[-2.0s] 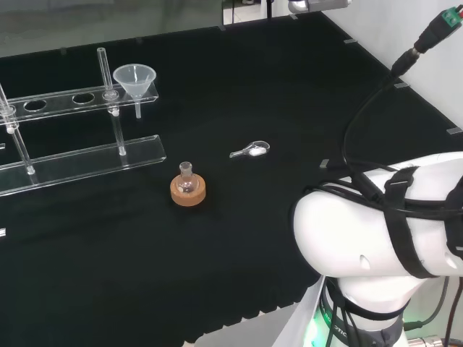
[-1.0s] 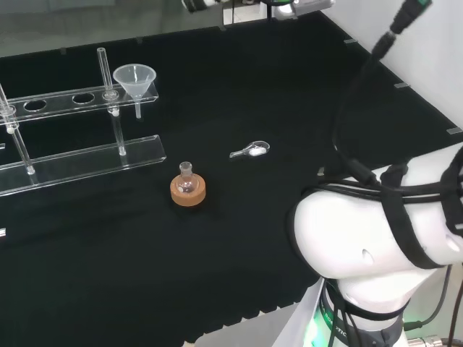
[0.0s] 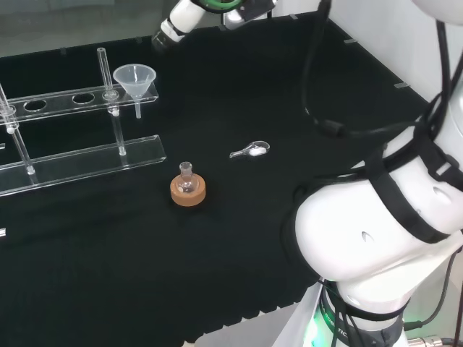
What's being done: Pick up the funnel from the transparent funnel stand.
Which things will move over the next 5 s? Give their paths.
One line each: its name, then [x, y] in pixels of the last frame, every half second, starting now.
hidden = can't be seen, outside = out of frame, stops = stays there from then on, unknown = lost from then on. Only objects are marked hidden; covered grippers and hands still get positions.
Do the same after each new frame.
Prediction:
robot's hand: [156, 8] [145, 11] [136, 22] [130, 24] [128, 35] [123, 31] [121, 41] [112, 56] [116, 64] [119, 68] [118, 72]

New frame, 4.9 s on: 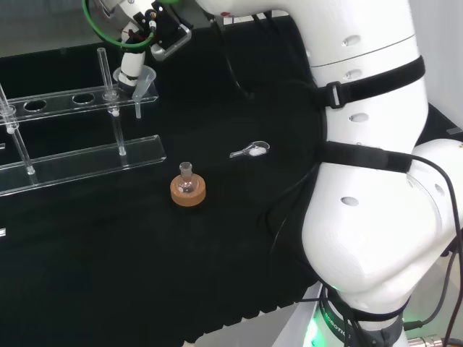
robot's hand: [119, 71] [113, 76] [118, 74] [127, 78] [129, 79] [131, 81] [130, 83] [132, 86] [133, 85] [134, 83] [134, 80]

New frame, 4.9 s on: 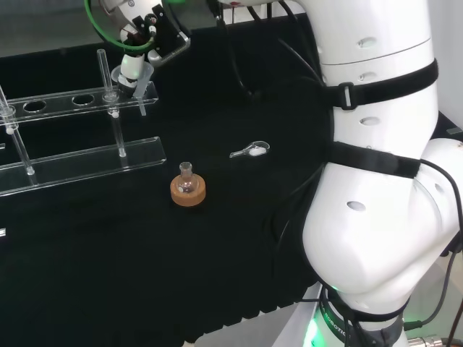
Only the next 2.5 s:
translucent plastic funnel: [134, 80] [133, 74] [131, 68] [129, 59] [128, 48] [127, 39]
robot's hand: [134, 80] [134, 78] [131, 69] [130, 60] [124, 48] [128, 38]

